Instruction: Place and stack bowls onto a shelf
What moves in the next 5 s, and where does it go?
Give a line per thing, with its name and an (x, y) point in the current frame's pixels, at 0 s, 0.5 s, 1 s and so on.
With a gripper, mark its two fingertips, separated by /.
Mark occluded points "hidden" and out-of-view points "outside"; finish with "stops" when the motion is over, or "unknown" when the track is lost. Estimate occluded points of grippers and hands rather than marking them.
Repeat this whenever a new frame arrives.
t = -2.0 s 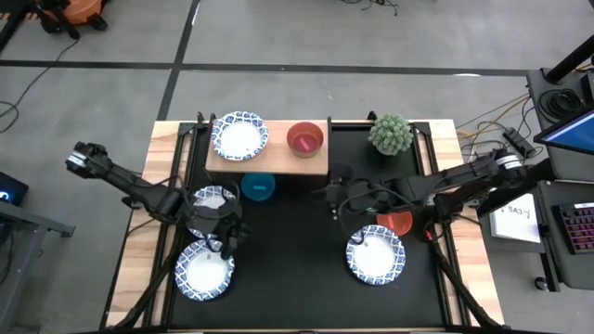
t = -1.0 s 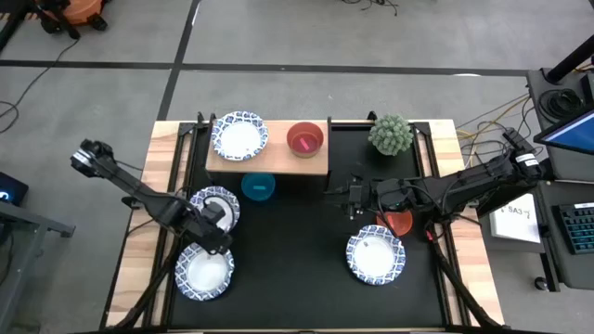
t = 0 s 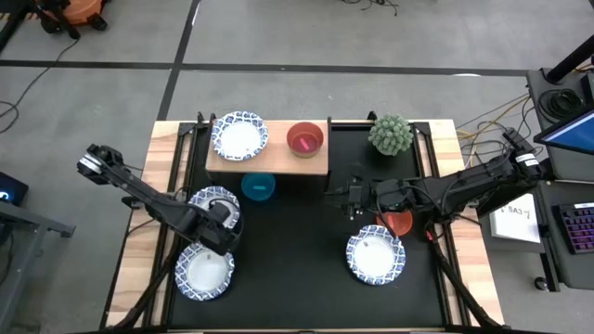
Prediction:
blue patterned paper bowl: (213, 212) (213, 212) (218, 215) (226, 215) (241, 216) (255, 193) (241, 139) (239, 126) (240, 129) (239, 135) (238, 135)
left gripper: (214, 245)/(228, 232) (213, 243)/(224, 232) (213, 238)/(216, 233) (213, 235)/(217, 231) (225, 232)/(228, 228) (237, 211)/(238, 206) (230, 160)/(229, 155) (229, 147)/(229, 142) (231, 149)/(230, 144) (233, 155)/(230, 146) (241, 181)/(238, 168)

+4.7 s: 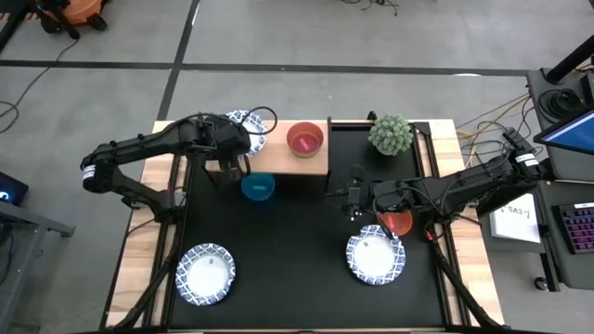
blue patterned paper bowl: (375, 254) (375, 254) (375, 254) (375, 254) (375, 254) (373, 254) (370, 255) (366, 253) (361, 249) stops
left gripper: (233, 157)/(229, 144) (246, 198)/(245, 184) (259, 238)/(260, 224) (260, 237)/(261, 223) (261, 236)/(262, 222) (261, 236)/(262, 222) (261, 236)/(262, 222) (259, 235)/(259, 221) (253, 232)/(254, 218) (248, 235)/(252, 220) (258, 208)/(261, 192)
right gripper: (323, 195)/(323, 192) (324, 200)/(324, 197) (326, 206)/(326, 202) (337, 215)/(335, 204) (357, 225)/(353, 209) (363, 235)/(359, 221) (364, 235)/(361, 226) (362, 234)/(360, 227) (354, 229)/(352, 223) (330, 220)/(329, 207) (317, 214)/(317, 206)

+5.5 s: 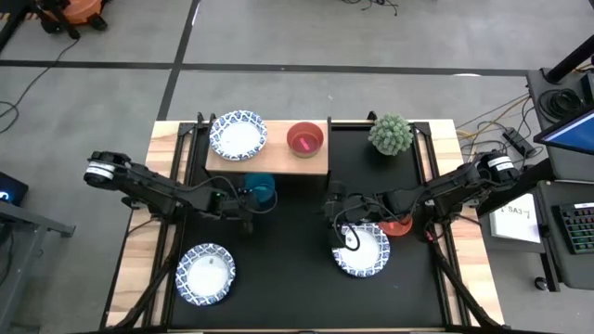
blue plastic bowl: (258, 186) (252, 186) (269, 170) (286, 154) (299, 141) (301, 139) stops
left gripper: (253, 201)/(256, 188) (247, 197)/(249, 192) (263, 184)/(263, 179) (279, 172)/(278, 166) (293, 162)/(291, 155) (297, 159)/(296, 151) (301, 155)/(301, 146) (291, 165)/(291, 153) (264, 203)/(265, 189) (235, 259)/(243, 246) (216, 298)/(230, 288)
right gripper: (315, 214)/(315, 209) (315, 214)/(315, 209) (323, 219)/(324, 211) (332, 224)/(333, 214) (339, 228)/(340, 216) (339, 228)/(340, 216) (339, 228)/(340, 216) (338, 228)/(339, 216) (337, 224)/(337, 214) (333, 217)/(334, 211) (330, 212)/(330, 208)

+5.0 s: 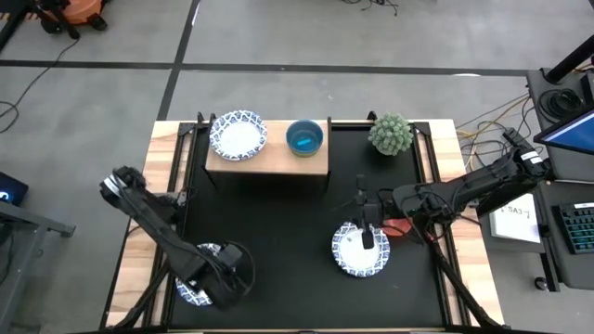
blue patterned paper bowl: (205, 274) (205, 274) (204, 263) (230, 235) (256, 207) (250, 181) (244, 155) (238, 134) stops
left gripper: (216, 298)/(230, 288) (210, 302)/(217, 291) (208, 289)/(211, 284) (225, 261)/(226, 256) (242, 234)/(242, 228) (240, 206)/(240, 200) (238, 177)/(237, 172) (239, 157)/(237, 150) (250, 166)/(249, 155) (258, 187)/(259, 172) (252, 254)/(259, 240)
right gripper: (330, 212)/(330, 208) (329, 211)/(329, 208) (329, 211)/(329, 208) (332, 212)/(332, 209) (335, 213)/(335, 210) (336, 214)/(336, 210) (337, 214)/(337, 210) (338, 214)/(338, 211) (338, 214)/(338, 211) (338, 216)/(337, 212) (338, 226)/(336, 218)

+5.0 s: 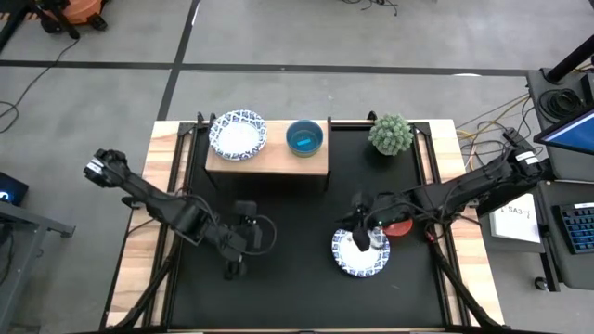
orange plastic bowl: (394, 219) (394, 219) (395, 219) (395, 219) (396, 219) (397, 219) (399, 220) (399, 220) (399, 220) hidden (335, 182)
left gripper: (252, 254)/(259, 240) (258, 248)/(264, 233) (259, 243)/(264, 228) (259, 243)/(264, 228) (259, 243)/(264, 228) (259, 243)/(264, 228) (259, 243)/(264, 228) (259, 243)/(264, 228) (259, 242)/(264, 228) (257, 241)/(262, 227) (247, 203)/(245, 193)
right gripper: (338, 226)/(336, 218) (370, 226)/(366, 211) (378, 228)/(373, 212) (380, 227)/(376, 215) (379, 227)/(376, 217) (379, 227)/(375, 216) (378, 227)/(373, 215) (385, 227)/(379, 213) (389, 223)/(385, 216) (384, 214)/(381, 209) (349, 191)/(347, 184)

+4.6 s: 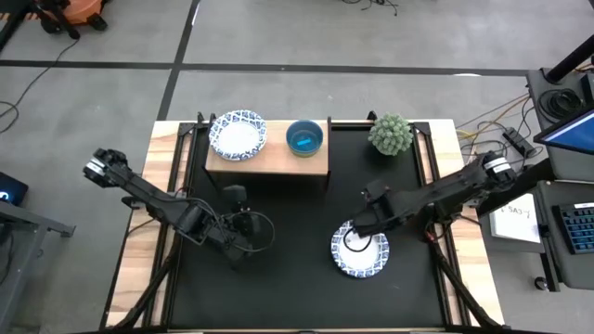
blue patterned paper bowl: (360, 248) (360, 248) (369, 263) stops
orange plastic bowl: hidden (335, 182) (292, 214) (289, 207) (289, 206) (291, 204) (297, 169) (304, 134) (305, 130) (304, 133) (303, 135)
left gripper: (257, 241)/(262, 226) (244, 193)/(240, 185) (248, 199)/(245, 191) (257, 225)/(257, 216) stops
right gripper: (382, 212)/(380, 207) (341, 186)/(339, 178) (335, 196)/(331, 181) (303, 223)/(300, 206) (293, 220)/(291, 208) (292, 216)/(291, 211) (301, 182)/(299, 176) (309, 147)/(308, 141) (310, 143)/(309, 137) (310, 146)/(309, 140) (309, 148)/(308, 142)

